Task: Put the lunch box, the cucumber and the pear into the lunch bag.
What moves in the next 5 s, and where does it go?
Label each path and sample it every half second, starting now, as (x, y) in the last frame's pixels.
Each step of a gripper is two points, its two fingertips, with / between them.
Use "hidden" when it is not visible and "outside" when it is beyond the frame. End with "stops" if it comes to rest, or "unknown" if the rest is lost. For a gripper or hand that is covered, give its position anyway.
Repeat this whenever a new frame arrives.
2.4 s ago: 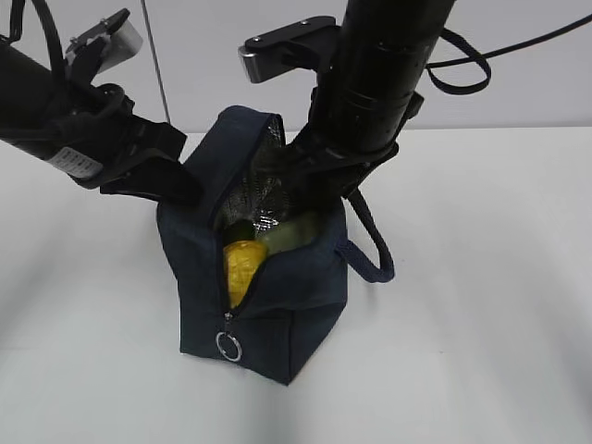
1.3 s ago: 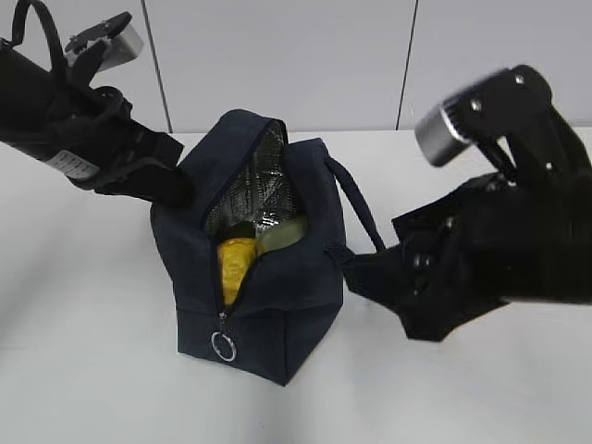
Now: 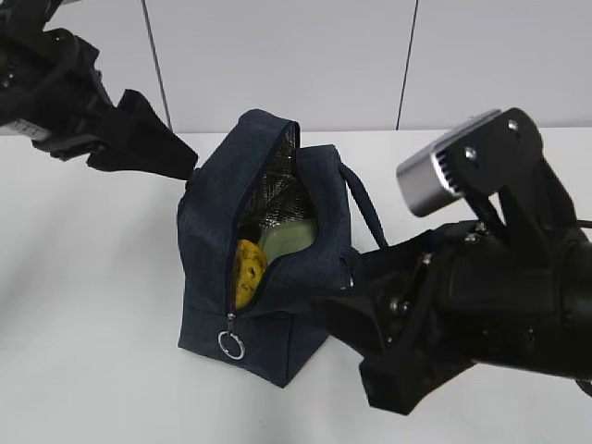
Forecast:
robot's left gripper: (163, 157)/(190, 167) (141, 168)/(169, 179) (123, 188)/(152, 200) (124, 190)/(152, 201) stops
robot's right gripper: (311, 314)/(347, 281) (314, 408)/(338, 357) (284, 432)/(302, 394) (272, 404)/(285, 374) (272, 404)/(285, 374) (272, 404)/(285, 374) (277, 374)/(290, 347) (304, 394)/(315, 367) (331, 375)/(346, 352) (294, 422)/(308, 392) (232, 426)/(250, 393)

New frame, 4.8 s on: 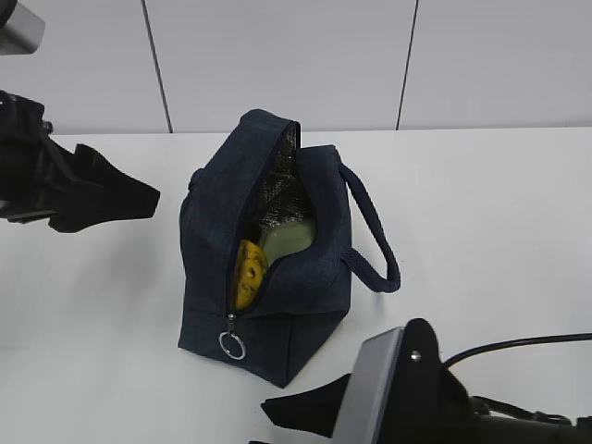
robot's left gripper: (127, 192)/(155, 202) (127, 192)/(155, 202) (127, 192)/(155, 202) (127, 191)/(155, 202) (127, 191)/(154, 201) (127, 191)/(154, 201) (128, 191)/(154, 201) (129, 192)/(152, 201) (133, 200)/(151, 207) (170, 219)/(185, 226) (191, 228)/(207, 234)
robot's right gripper: outside/(269, 413) (234, 389)/(252, 361) (242, 375)/(260, 350) (232, 370)/(250, 346) (233, 379)/(251, 355) (227, 371)/(245, 348) (237, 358)/(242, 352) (241, 352)/(241, 352) (245, 362)/(245, 362) (246, 367)/(246, 367) (246, 367)/(246, 367)

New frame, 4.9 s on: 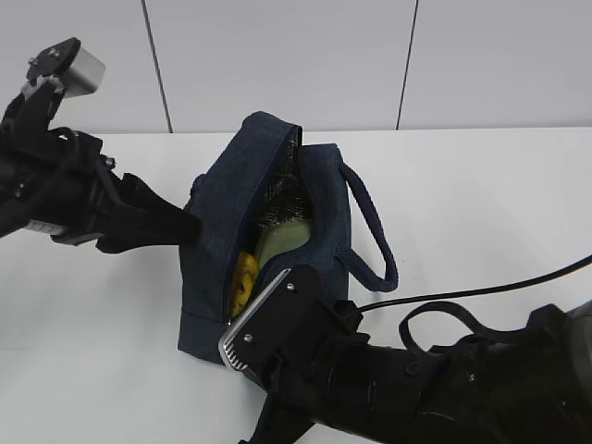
robot's left gripper: (185, 227)/(200, 233) (207, 247)/(209, 247) (207, 249)/(207, 249) (207, 249)/(207, 249) (206, 249)/(206, 249) (207, 250)/(207, 250) (210, 244)/(210, 244) (208, 237)/(209, 237) (212, 229)/(212, 229) (212, 235)/(212, 235) (208, 249)/(209, 249)
robot's right gripper: (246, 367)/(246, 367) (246, 367)/(246, 367) (242, 341)/(242, 341) (220, 304)/(220, 304) (195, 266)/(195, 266) (217, 224)/(217, 224) (227, 183)/(227, 183) (247, 182)/(247, 182) (262, 172)/(262, 172) (257, 172)/(257, 172) (262, 141)/(262, 141)

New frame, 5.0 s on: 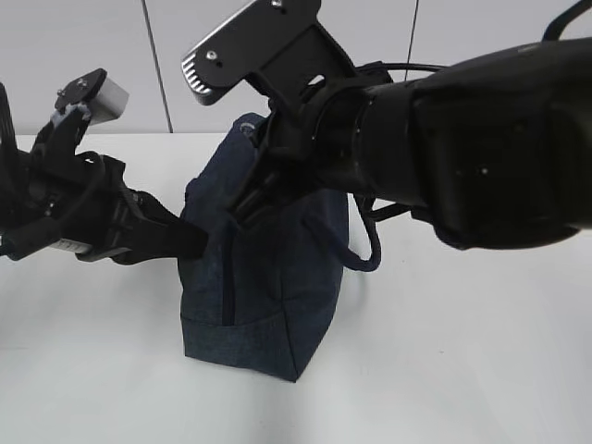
robot's left gripper: (208, 249)/(209, 249) (207, 255)/(207, 255) (207, 256)/(207, 256) (207, 256)/(207, 256) (207, 256)/(207, 256) (207, 257)/(207, 257) (207, 259)/(207, 259) (200, 266)/(222, 275) (118, 237)/(142, 248) (10, 214)/(41, 221) outside
robot's right gripper: (262, 141)/(262, 141) (297, 102)/(297, 102) (300, 97)/(300, 97) (295, 108)/(295, 108) (312, 122)/(312, 122) (311, 165)/(311, 165) (301, 136)/(315, 155) (337, 66)/(353, 96) (375, 78)/(400, 88) (500, 174)/(539, 170) outside

